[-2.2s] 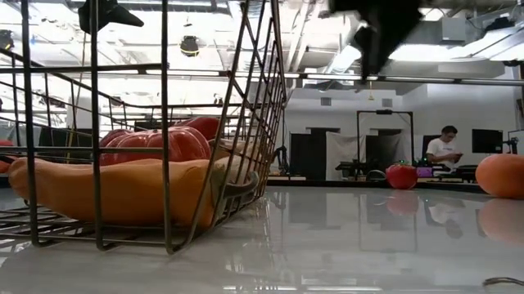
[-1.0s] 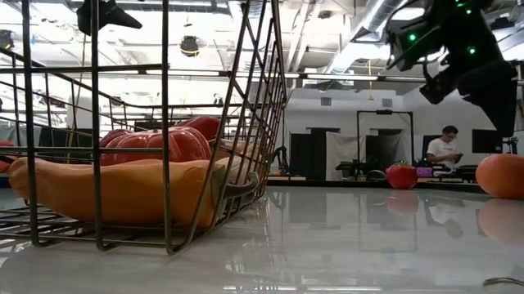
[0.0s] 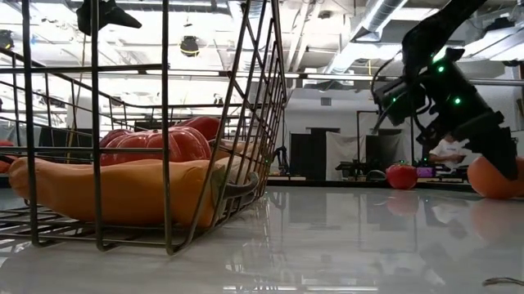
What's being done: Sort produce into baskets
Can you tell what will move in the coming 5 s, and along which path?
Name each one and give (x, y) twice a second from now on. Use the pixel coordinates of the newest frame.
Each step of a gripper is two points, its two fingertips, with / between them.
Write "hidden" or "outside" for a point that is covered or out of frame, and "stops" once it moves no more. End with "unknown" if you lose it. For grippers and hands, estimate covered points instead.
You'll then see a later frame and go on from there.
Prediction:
orange fruit: (495, 176) (381, 97) (286, 37) (269, 60) (252, 84) hidden hidden hidden hidden hidden hidden
red tomato: (402, 176) (402, 176) (402, 176) (402, 176) (402, 176) (402, 176) (402, 176) (402, 176) (402, 176) (401, 177) (383, 173)
robot's left gripper: (142, 26)/(145, 2) (142, 26)/(144, 1) (145, 25)/(151, 2) (143, 15)/outside (144, 14)/outside (144, 25)/(151, 2) (148, 30)/(155, 13) (148, 30)/(155, 11) (148, 30)/(155, 12) (148, 30)/(155, 11) (143, 35)/(151, 16)
robot's right gripper: (522, 176)/(518, 168) (429, 138)/(440, 144) (267, 14)/(280, 51) (238, 64)/(257, 96) (237, 78)/(258, 108) (250, 83)/(267, 109) (325, 131)/(347, 137) (375, 146)/(400, 143) (388, 163)/(414, 160) (387, 174)/(413, 171) (380, 183)/(401, 181)

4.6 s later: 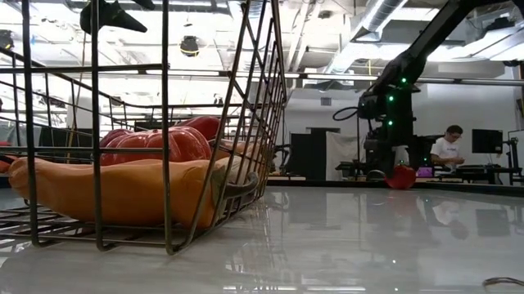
red tomato: (400, 177) (379, 172) (322, 144) (264, 86) hidden hidden hidden hidden hidden hidden hidden
robot's left gripper: (148, 30)/(155, 10) (143, 36)/(151, 16) (143, 36)/(151, 18) (143, 37)/(152, 19) (149, 30)/(158, 9) (162, 2)/outside (123, 26)/(126, 8) (114, 34)/(116, 22) (121, 31)/(121, 28) (129, 23)/(129, 23) (137, 39)/(137, 39)
robot's right gripper: (388, 178)/(413, 175) (376, 181)/(395, 179) (318, 151)/(327, 155) (258, 87)/(273, 98) (231, 67)/(248, 86) (243, 23)/(256, 44) (278, 25)/(289, 42) (325, 44)/(337, 62) (351, 50)/(360, 73) (371, 50)/(376, 78) (391, 40)/(387, 65)

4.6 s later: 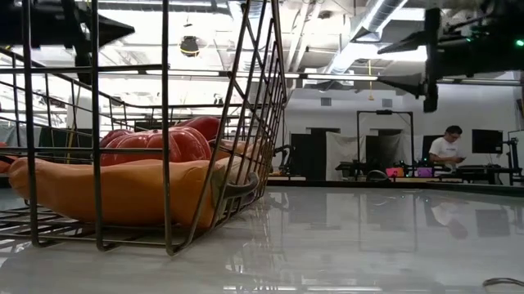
robot's left gripper: (134, 27)/(134, 27) (137, 40)/(137, 40) (142, 84)/(142, 84) stops
robot's right gripper: (375, 51)/(378, 79) (391, 41)/(388, 64) (385, 104)/(389, 118) (395, 140)/(401, 151) stops

